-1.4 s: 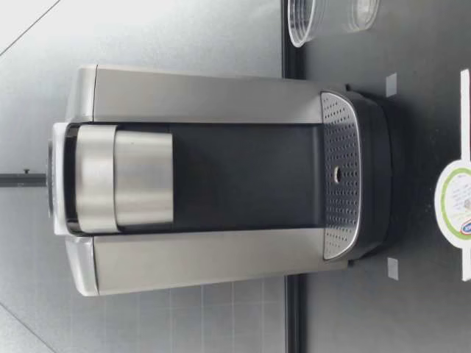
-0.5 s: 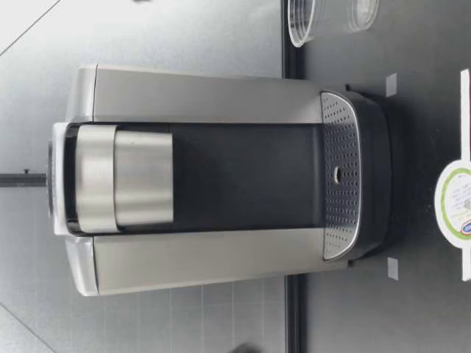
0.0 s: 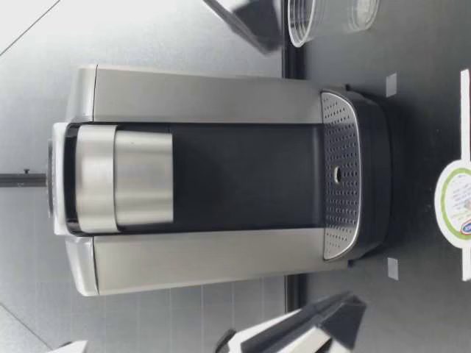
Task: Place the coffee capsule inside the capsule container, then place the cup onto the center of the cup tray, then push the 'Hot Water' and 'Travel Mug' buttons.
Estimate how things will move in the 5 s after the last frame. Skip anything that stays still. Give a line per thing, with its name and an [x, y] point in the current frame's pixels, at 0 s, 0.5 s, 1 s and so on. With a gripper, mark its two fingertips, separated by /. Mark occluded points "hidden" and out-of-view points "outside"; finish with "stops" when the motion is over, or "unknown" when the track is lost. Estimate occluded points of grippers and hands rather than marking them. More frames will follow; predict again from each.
white coffee capsule with green ring: [462, 204] [462, 204] [462, 204] [462, 204] [462, 204] [461, 204] [445, 210] [435, 217] stops
silver coffee machine lid with handle: [82, 179] [82, 179] [82, 179] [82, 179] [82, 179] [82, 179] [82, 179] [82, 179] [82, 179] [67, 179] [48, 179]
left gripper: [349, 296]/[361, 302] [379, 265]/[400, 280] [410, 234]/[439, 258] [435, 207]/[470, 238] [438, 196]/[470, 227] [439, 192]/[470, 213] [417, 201]/[460, 216] [401, 205]/[447, 220] [398, 206]/[444, 221] stops
right gripper: [274, 49]/[266, 52] [335, 82]/[326, 87] [396, 116]/[386, 122] [446, 146]/[436, 152] [455, 157]/[445, 163] [458, 158]/[447, 165] [279, 167]/[268, 170] [150, 177]/[152, 176] [93, 178]/[98, 176] [36, 168]/[38, 167] [0, 155]/[1, 154]

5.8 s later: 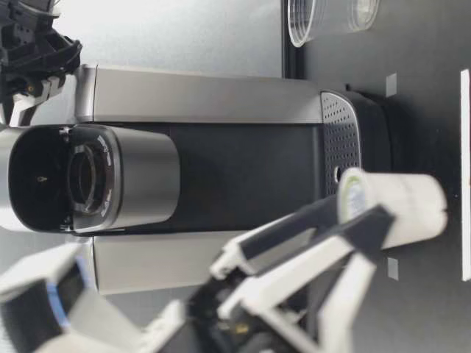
white coffee capsule with green ring: [392, 208] [273, 199] [154, 190] [35, 181] [43, 178] [60, 175] [80, 177] [80, 177] [80, 177] [85, 178] hidden
silver coffee machine lid with handle: [27, 179] [27, 179] [27, 179] [27, 179] [27, 179] [27, 179] [27, 179] [27, 179] [27, 179] [31, 179] [52, 179]
left gripper: [346, 199]/[387, 212] [238, 190]/[273, 202] [130, 181]/[159, 192] [22, 173]/[46, 182] [29, 170]/[54, 178] [37, 167]/[69, 174] [32, 175]/[79, 178] [84, 207]/[115, 215] [132, 236]/[147, 252] [139, 238]/[154, 255] [141, 238]/[156, 255]
right gripper: [9, 144]/[15, 144] [6, 108]/[10, 107] [3, 72]/[5, 71] [0, 35]/[0, 34] [0, 34]/[0, 32] [0, 34]/[0, 33] [0, 38]/[1, 37] [11, 75]/[15, 74] [27, 127]/[33, 127] [15, 144]/[21, 143] [7, 137]/[13, 136]

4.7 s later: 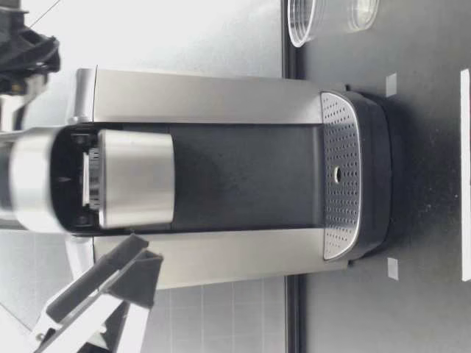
clear plastic cup: [331, 10] [331, 10] [331, 10] [331, 10] [331, 10] [331, 10] [331, 10] [331, 10] [325, 18] [297, 57] [269, 96]
silver coffee machine lid with handle: [35, 179] [63, 179] [81, 179] stops
left gripper: [141, 238]/[156, 255] [141, 238]/[156, 255] [142, 237]/[157, 255] [151, 233]/[166, 253] [161, 228]/[176, 251] [168, 226]/[184, 250] [174, 227]/[191, 250] [181, 230]/[201, 255] [186, 233]/[205, 258] [183, 235]/[201, 261] [180, 237]/[197, 263]
right gripper: [4, 144]/[10, 143] [9, 132]/[15, 131] [35, 144]/[40, 144] outside outside outside outside outside outside outside [240, 46]/[246, 44]

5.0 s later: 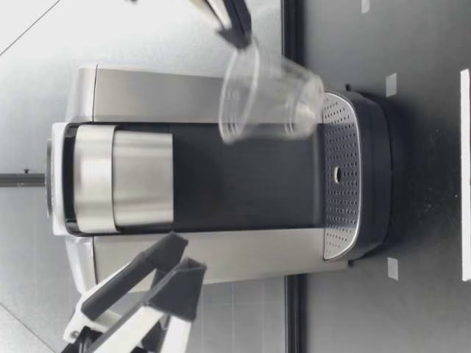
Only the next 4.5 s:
clear plastic cup: [269, 96] [279, 139] [285, 168] [290, 172] [300, 173] stops
left gripper: [180, 237]/[197, 263] [185, 240]/[204, 267] [186, 242]/[205, 270] [182, 243]/[199, 271] [181, 243]/[197, 271] [187, 250]/[202, 279] [191, 274]/[202, 305] [194, 269]/[199, 292] [123, 275]/[128, 282] [88, 278]/[94, 281]
right gripper: [240, 46]/[246, 44] [251, 94]/[257, 91] [259, 126]/[264, 122] [259, 133]/[266, 126] [257, 139]/[269, 125] [255, 133]/[269, 118] [255, 66]/[269, 58] [238, 54]/[245, 50] [129, 60]/[137, 58] [101, 73]/[110, 70]

